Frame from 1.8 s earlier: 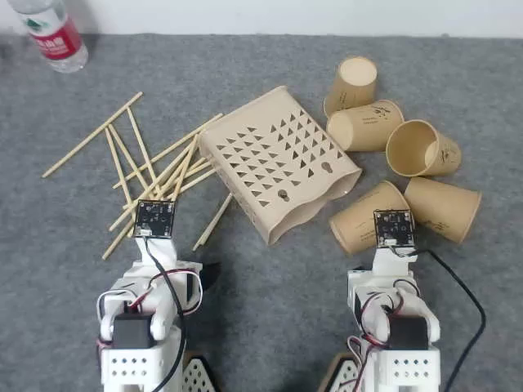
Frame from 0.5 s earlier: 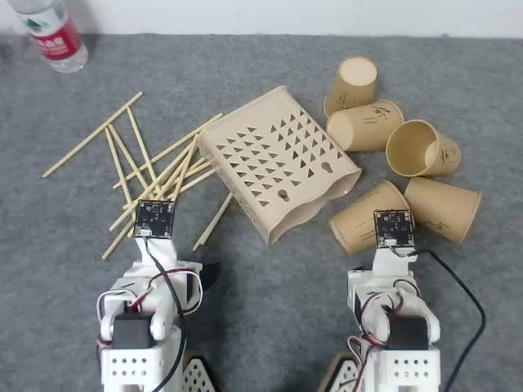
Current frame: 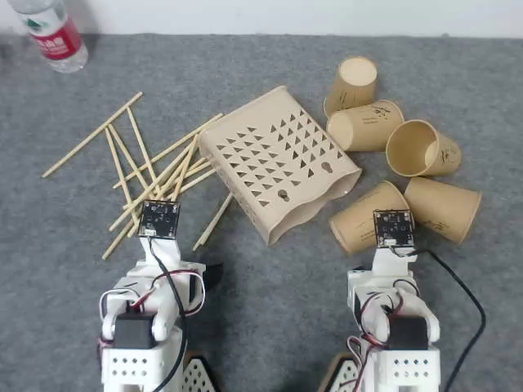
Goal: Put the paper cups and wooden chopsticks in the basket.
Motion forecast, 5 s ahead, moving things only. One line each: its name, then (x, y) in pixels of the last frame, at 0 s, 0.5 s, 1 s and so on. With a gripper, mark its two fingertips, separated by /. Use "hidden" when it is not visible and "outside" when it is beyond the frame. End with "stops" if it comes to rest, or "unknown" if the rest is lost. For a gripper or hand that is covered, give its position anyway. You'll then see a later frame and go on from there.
beige plastic basket: (279, 163) (279, 163) (279, 163) (279, 163) (279, 163) (279, 163) (275, 154) (271, 147) (270, 146) (269, 141) (276, 137)
brown paper cup: (365, 127) (365, 127) (365, 127) (365, 127) (365, 127) (365, 127) (361, 127) (357, 129) stops
left gripper: (165, 258)/(223, 264) (159, 220)/(215, 229) (177, 203)/(229, 223) (202, 189)/(249, 221) (256, 189)/(289, 231) (276, 182)/(301, 221) (266, 166)/(284, 205) (257, 156)/(271, 194) (252, 153)/(261, 187) (250, 150)/(254, 176) (255, 124)/(258, 141)
right gripper: (360, 267)/(395, 265) (354, 267)/(390, 263) (364, 263)/(399, 262) (373, 260)/(407, 261) stops

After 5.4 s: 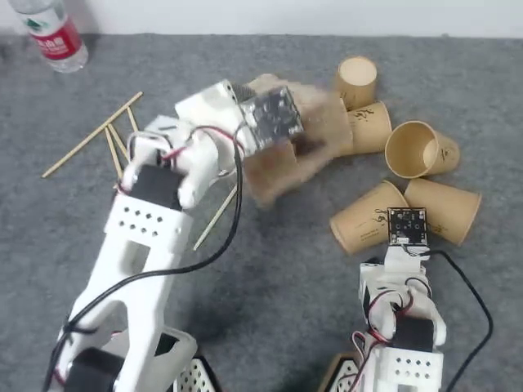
beige plastic basket: (286, 139) (285, 149) (285, 159) (284, 165) (284, 165) (279, 162) (265, 154) (251, 147) stops
left gripper: (255, 91)/(263, 109) (268, 125)/(274, 145) (282, 159)/(285, 181) (289, 187)/(289, 211) (284, 200)/(286, 224) (273, 200)/(277, 219) (255, 189)/(260, 206) (237, 177)/(242, 192) (232, 171)/(237, 185) (226, 166)/(231, 178) (224, 165)/(228, 177)

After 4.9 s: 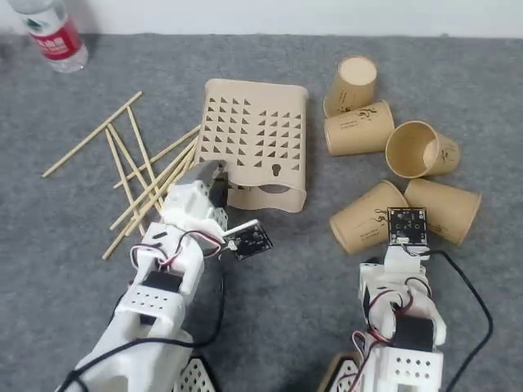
left gripper: (222, 161)/(227, 172) (230, 181)/(234, 195) (227, 194)/(233, 211) (184, 180)/(204, 194) (142, 167)/(175, 178) (149, 174)/(184, 187) (165, 177)/(199, 190) (177, 174)/(210, 185) (179, 171)/(211, 183) (181, 172)/(210, 183) (191, 177)/(206, 182)
right gripper: (374, 258)/(409, 259) (374, 258)/(409, 259) (374, 258)/(409, 259) (374, 258)/(409, 259) (374, 258)/(409, 259) (374, 258)/(409, 259) (375, 256)/(409, 257) (374, 250)/(408, 251) (346, 222)/(379, 214) (320, 202)/(351, 189) (313, 193)/(343, 181)

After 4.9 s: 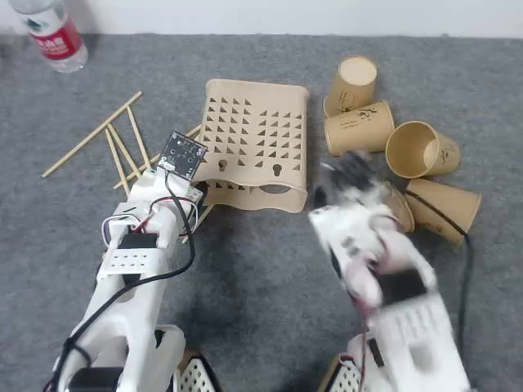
beige plastic basket: (252, 145) (252, 145) (252, 145) (252, 145) (251, 146) (246, 146) (249, 153) (253, 177) (258, 189) (271, 217) (277, 203)
left gripper: (190, 176)/(206, 182) (192, 177)/(206, 182) (192, 177)/(206, 182) (192, 177)/(206, 182) (194, 177)/(209, 182) (193, 178)/(212, 183) (190, 175)/(204, 179) (179, 151)/(190, 149) (172, 159)/(189, 156) (189, 184)/(205, 181) (194, 173)/(214, 171)
right gripper: (319, 187)/(349, 176) (299, 204)/(329, 191) (294, 199)/(323, 185) (289, 192)/(316, 178) (287, 189)/(310, 178) (287, 189)/(303, 181) (292, 188)/(306, 181) (307, 185)/(321, 179) (326, 186)/(341, 179) (337, 212)/(351, 204) (338, 183)/(353, 177)

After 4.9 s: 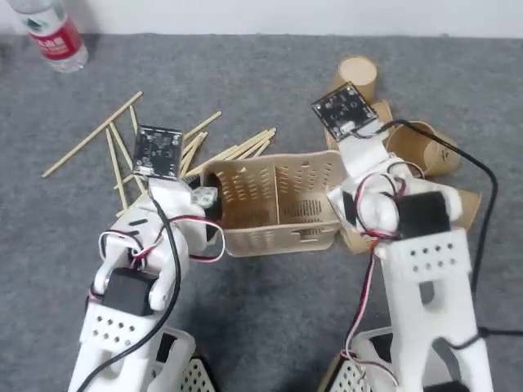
beige plastic basket: (276, 204) (279, 198) (279, 196) (279, 195) (279, 195) (273, 195) (265, 195) (257, 195) stops
brown paper cup: (378, 220) (378, 220) (378, 220) (378, 220) (378, 220) (376, 220) (373, 220) (371, 220) (381, 231) (394, 244) (393, 244)
left gripper: (197, 176)/(212, 173) (184, 159)/(220, 162) (126, 148)/(174, 141) (90, 219)/(135, 204) (94, 252)/(138, 236) (98, 255)/(142, 239) (100, 255)/(145, 240) (103, 254)/(147, 240) (105, 253)/(150, 240) stops
right gripper: (338, 185)/(352, 179) (338, 174)/(356, 167) (358, 173)/(388, 163) (395, 217)/(429, 210) (397, 232)/(428, 226) (391, 232)/(422, 225) (386, 231)/(416, 222) (382, 230)/(411, 219) (402, 234)/(432, 227) (428, 240)/(460, 238) (446, 218)/(479, 218)

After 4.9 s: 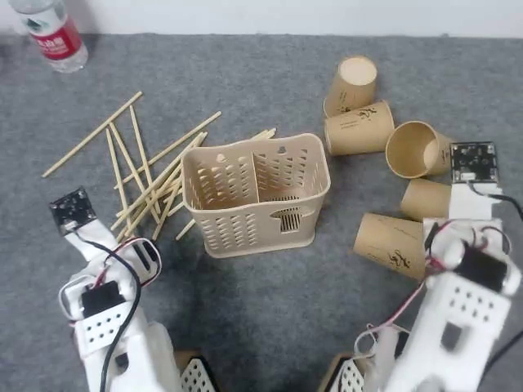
brown paper cup: (441, 209) (440, 208) (427, 197) (425, 189) (423, 182) (422, 174) (439, 162) (390, 204) (363, 186) (341, 171) (319, 155)
brown paper cup: (394, 244) (389, 241) (375, 238) (371, 234) (367, 230) (363, 226) stops
brown paper cup: (422, 149) (422, 149) (425, 145) (424, 134) (424, 124) (423, 114) stops
right gripper: (445, 219)/(478, 219) (454, 213)/(484, 216) (433, 201)/(464, 202) (431, 190)/(457, 189) (429, 179)/(449, 177) (427, 167)/(442, 164) (404, 169)/(421, 165) (360, 221)/(374, 212) (337, 214)/(353, 203) (312, 197)/(327, 185) (287, 179)/(301, 168)

